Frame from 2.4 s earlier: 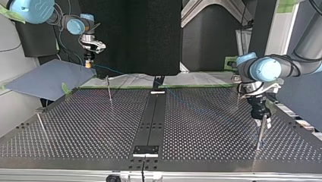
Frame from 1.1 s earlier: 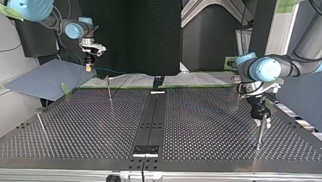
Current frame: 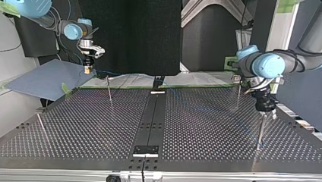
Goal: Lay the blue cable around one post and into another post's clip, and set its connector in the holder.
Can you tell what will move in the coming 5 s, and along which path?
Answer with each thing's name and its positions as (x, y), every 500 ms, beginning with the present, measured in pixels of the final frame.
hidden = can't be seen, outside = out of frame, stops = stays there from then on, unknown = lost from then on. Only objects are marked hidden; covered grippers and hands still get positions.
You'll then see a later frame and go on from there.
robot's left gripper: (269, 117) (269, 104) (279, 116) (307, 127) (294, 119) (288, 112) (282, 104) (285, 107) (280, 100) (278, 102) (278, 103)

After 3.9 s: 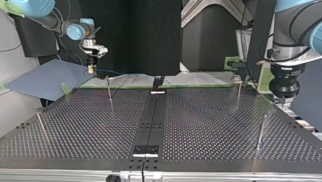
robot's left gripper: (282, 102) (277, 101) (278, 103) (278, 103) (277, 103) (276, 101) (257, 95) (235, 88) (209, 76) (195, 62) (187, 62)

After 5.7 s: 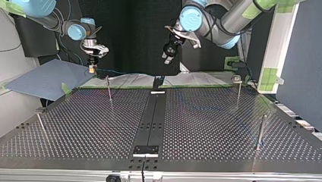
robot's left gripper: (165, 60) (148, 56) (136, 52) (138, 67) (142, 69) (147, 66) (147, 68) (144, 67) (141, 74) (143, 75) (146, 78)

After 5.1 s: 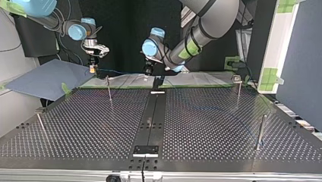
blue cable: (193, 108) (193, 108) (193, 107) (193, 107) (193, 107) (193, 107) (193, 105) (193, 103) stops
robot's left gripper: (146, 79) (148, 81) (147, 80) (143, 78) (142, 77) (142, 77) (138, 76) (131, 70) (124, 68) stops
robot's right gripper: (94, 69) (94, 69) (93, 70) (91, 70) (91, 70) (91, 70) (91, 69) (88, 69) (84, 69) (82, 69) (80, 72)

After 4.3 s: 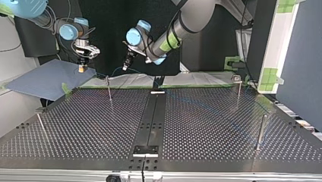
robot's left gripper: (124, 69) (125, 70) (122, 67) (118, 67) (114, 69) (116, 71) (118, 72) (121, 79) (121, 80) (121, 80) (122, 77)
robot's right gripper: (83, 69) (80, 70) (80, 72) (77, 72) (75, 73) (78, 74) (78, 75) stops

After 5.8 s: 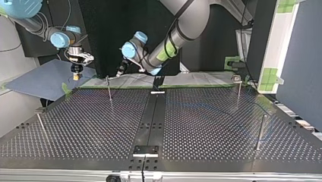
robot's left gripper: (119, 74) (116, 74) (114, 72) (119, 67) (118, 67) (118, 67) (118, 67) (121, 67) (127, 76) (138, 88) (143, 91)

